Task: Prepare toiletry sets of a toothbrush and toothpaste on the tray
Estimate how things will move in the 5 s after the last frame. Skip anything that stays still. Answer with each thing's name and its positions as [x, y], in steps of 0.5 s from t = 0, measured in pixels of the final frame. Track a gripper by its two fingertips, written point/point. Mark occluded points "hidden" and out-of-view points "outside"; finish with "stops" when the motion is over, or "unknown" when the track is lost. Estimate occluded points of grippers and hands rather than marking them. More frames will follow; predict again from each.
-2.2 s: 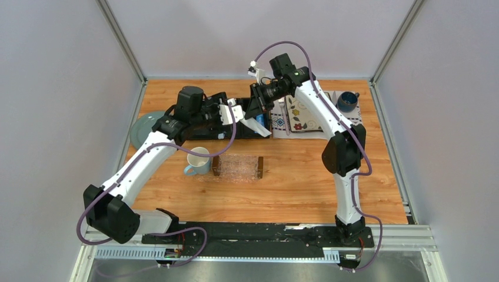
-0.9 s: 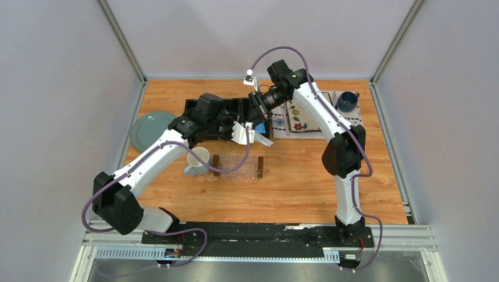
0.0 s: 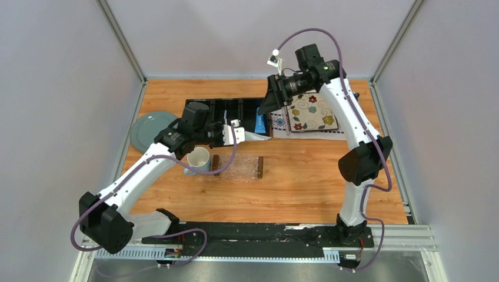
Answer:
white toothpaste tube: [252, 137] [240, 122] [246, 123] [242, 128] [242, 129] [247, 129] [253, 133] [252, 142] [251, 150] stops
robot's left gripper: [232, 130]/[233, 138] [231, 127]/[234, 134] [239, 137]/[241, 143] [239, 142]/[240, 148] [239, 143]/[239, 149] [231, 136]/[235, 150] [209, 127]/[218, 142] [186, 125]/[199, 137] [173, 125]/[188, 134] stops
robot's right gripper: [258, 113]/[265, 110] [270, 116]/[276, 102] [255, 131]/[260, 112] [246, 132]/[250, 116] [248, 126]/[248, 124] [253, 124]/[253, 124] [260, 127]/[260, 126] [254, 139]/[255, 138] [252, 145]/[252, 144] stops

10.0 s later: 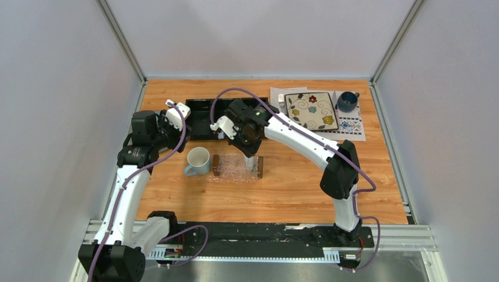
robot's right gripper: [249, 155]/[249, 155] [249, 156]/[249, 155] [249, 156]/[250, 155] [249, 156]/[250, 155] [249, 157]/[250, 154] [248, 157]/[251, 150] [244, 143]/[251, 130] [254, 108]/[265, 99] [249, 116]/[259, 110] [252, 116]/[262, 111] [254, 118]/[264, 113]

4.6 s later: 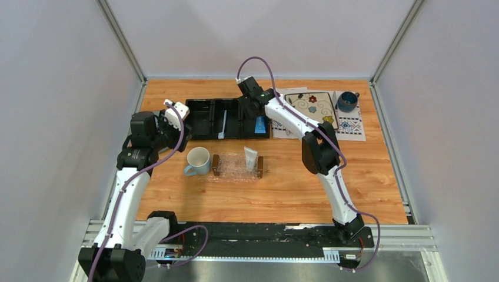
blue toothpaste tube: [260, 122] [260, 122] [260, 122] [259, 122] [258, 122] [258, 122] [257, 114] [254, 100] [242, 126] [241, 137] [242, 142]
robot's left gripper: [177, 127]/[190, 136] [177, 129]/[191, 137] [177, 129]/[191, 138] [178, 129]/[191, 138] [178, 129]/[191, 138] [178, 129]/[191, 138] [179, 128]/[192, 136] [187, 114]/[201, 125] [204, 106]/[216, 127] [215, 121]/[219, 144] [224, 128]/[226, 151]
robot's right gripper: [252, 116]/[263, 111] [254, 120]/[265, 114] [253, 123]/[264, 118] [251, 123]/[261, 119] [252, 124]/[263, 120] [255, 126]/[261, 123] [254, 116]/[258, 114] [250, 104]/[254, 102] [242, 132]/[243, 129] [240, 145]/[241, 142] [240, 148]/[240, 145]

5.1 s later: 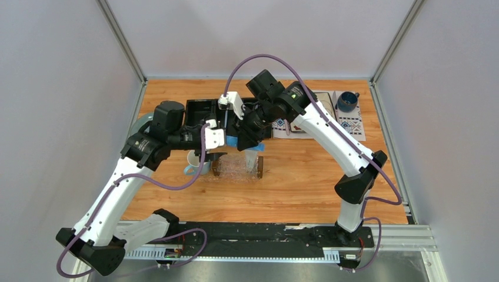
blue toothpaste tube: [242, 143] [242, 142] [238, 127] [227, 102] [225, 97] [227, 94] [229, 93] [230, 93] [232, 93] [238, 89] [241, 94]
robot's left gripper: [226, 130]/[227, 153] [230, 138]/[230, 147] [222, 126]/[225, 135] [202, 101]/[209, 108] [209, 98]/[214, 104] [212, 99]/[218, 106] [216, 98]/[221, 104] [215, 98]/[220, 104] [215, 100]/[226, 113] [210, 99]/[224, 114] [174, 83]/[195, 94]
robot's right gripper: [239, 149]/[240, 145] [239, 150]/[240, 147] [236, 140]/[242, 127] [244, 96]/[255, 91] [236, 92]/[244, 93] [236, 93]/[241, 95] [235, 94]/[239, 96] [237, 95]/[237, 96] [239, 95]/[239, 95] [248, 86]/[248, 86] [253, 92]/[254, 92]

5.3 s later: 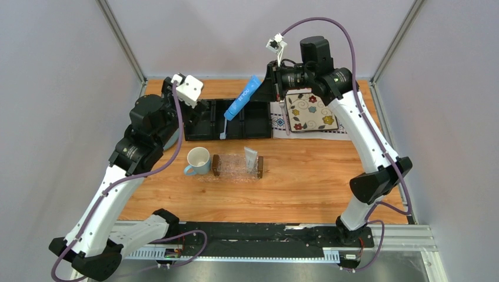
blue toothpaste tube: [242, 98] [243, 99] [246, 108] [247, 113] [245, 115] [239, 116] [236, 117] [236, 117] [232, 125] [229, 140] [233, 150]
robot's left gripper: [184, 87]/[204, 100] [209, 99]/[224, 118] [227, 107]/[235, 127] [240, 118]/[242, 132] [241, 128]/[241, 128] [236, 127]/[236, 127] [234, 128]/[234, 128] [231, 121]/[235, 134] [209, 121]/[218, 140] [183, 124]/[196, 139] [172, 125]/[186, 137]
robot's right gripper: [251, 98]/[252, 97] [252, 99]/[252, 98] [254, 109]/[254, 107] [254, 117]/[254, 115] [252, 119]/[253, 114] [249, 116]/[254, 99] [239, 114]/[244, 103] [240, 111]/[241, 109] [235, 117]/[236, 116] [229, 135]/[230, 133] [230, 144]/[230, 142]

